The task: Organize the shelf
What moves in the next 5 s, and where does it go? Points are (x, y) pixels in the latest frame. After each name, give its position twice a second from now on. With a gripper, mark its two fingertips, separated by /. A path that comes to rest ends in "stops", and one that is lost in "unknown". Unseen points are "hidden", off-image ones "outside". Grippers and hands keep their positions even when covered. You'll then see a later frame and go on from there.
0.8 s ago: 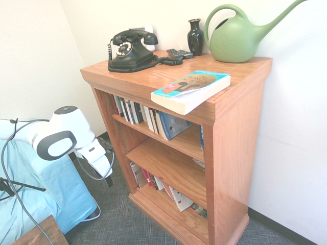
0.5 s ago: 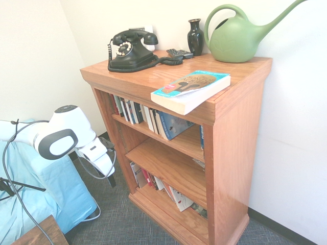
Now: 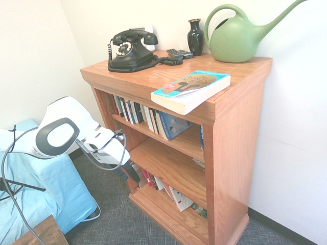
turquoise paperback book: (191, 90) (191, 90) (191, 90) (191, 90) (191, 90) (191, 90) (191, 90) (192, 89) (190, 89) (181, 89) (172, 89)
gripper: (138, 179)/(127, 176) (151, 152)/(143, 162) (158, 118)/(155, 138) (157, 91)/(156, 115) (166, 83)/(163, 107) (180, 89)/(176, 113) (183, 83)/(178, 107) (184, 78)/(181, 99) (184, 86)/(182, 96) (183, 88)/(182, 92) (167, 86)/(166, 90)

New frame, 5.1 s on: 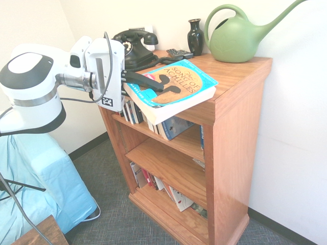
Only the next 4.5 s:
turquoise paperback book: (170, 89) (152, 111) (134, 134) (127, 149) (144, 148) (156, 144) (162, 137) (166, 133) (171, 130) (172, 130)
gripper: (160, 88)/(160, 92) (130, 102)/(130, 105) (112, 137)/(111, 138) (119, 154)/(117, 154) (135, 157)/(132, 157) (151, 148)/(148, 148) (156, 139)/(154, 139) (161, 134)/(159, 134) (166, 131)/(164, 130) (167, 130)/(165, 130)

